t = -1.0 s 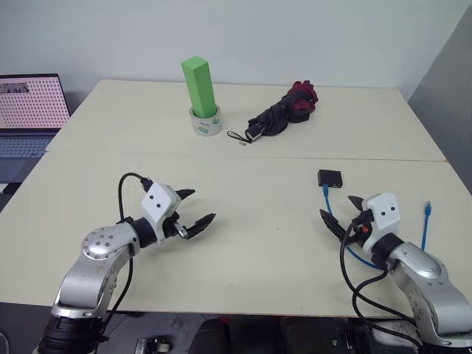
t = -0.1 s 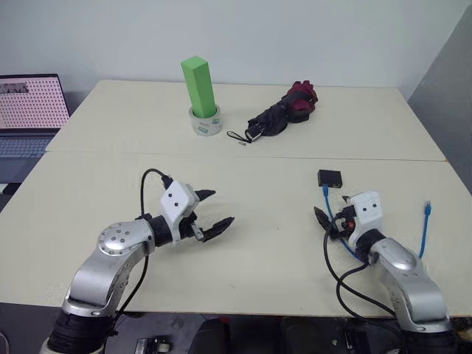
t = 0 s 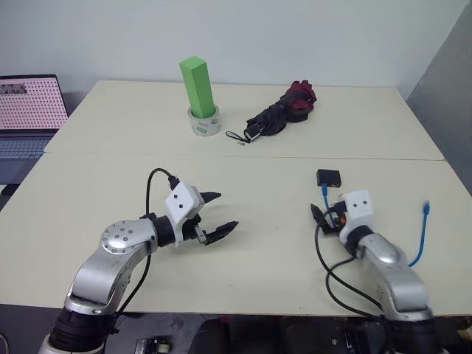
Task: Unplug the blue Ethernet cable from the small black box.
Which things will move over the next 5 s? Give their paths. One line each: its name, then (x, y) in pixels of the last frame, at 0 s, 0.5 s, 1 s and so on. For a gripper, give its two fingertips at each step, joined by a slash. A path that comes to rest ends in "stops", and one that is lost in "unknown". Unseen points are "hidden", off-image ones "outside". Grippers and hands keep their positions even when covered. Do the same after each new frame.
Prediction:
small black box: (330, 178) (327, 178) (301, 179) (249, 199) (239, 212) (238, 216) (238, 217) (239, 217) (240, 221) (242, 228) (237, 230)
blue Ethernet cable: (378, 240) (377, 239) (369, 236) (354, 230) (350, 232) (348, 233) (347, 233) (347, 232) (347, 234) (348, 237) (354, 239)
left gripper: (221, 195)/(238, 222) (224, 196)/(241, 224) (224, 199)/(240, 223) (224, 200)/(235, 217) (235, 200)/(241, 214) (236, 204)/(240, 214) (237, 205)/(241, 215) (237, 206)/(241, 216) (239, 209)/(242, 219) (242, 215)/(244, 227) (238, 217)/(239, 230)
right gripper: (310, 204)/(339, 195) (316, 193)/(327, 190) (307, 195)/(310, 192) (270, 209)/(271, 204) (262, 220)/(262, 214) (258, 223)/(259, 217) (255, 227)/(256, 216) (252, 231)/(253, 216) (252, 232)/(254, 221) (254, 237)/(256, 230) (266, 238)/(267, 234)

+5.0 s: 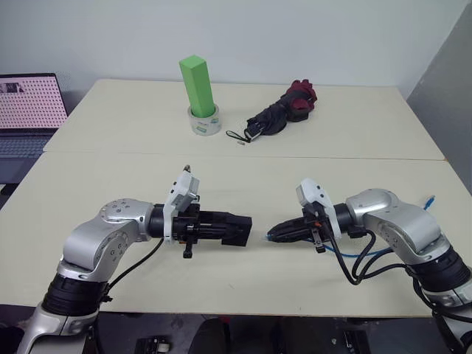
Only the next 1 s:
small black box: (237, 230) (232, 208) (204, 178)
blue Ethernet cable: (355, 239) (373, 215) (375, 220)
left gripper: (237, 217)/(239, 230) (233, 198)/(237, 209) (209, 170)/(212, 180)
right gripper: (267, 238)/(268, 234) (298, 173)/(299, 170) (287, 184)/(297, 165)

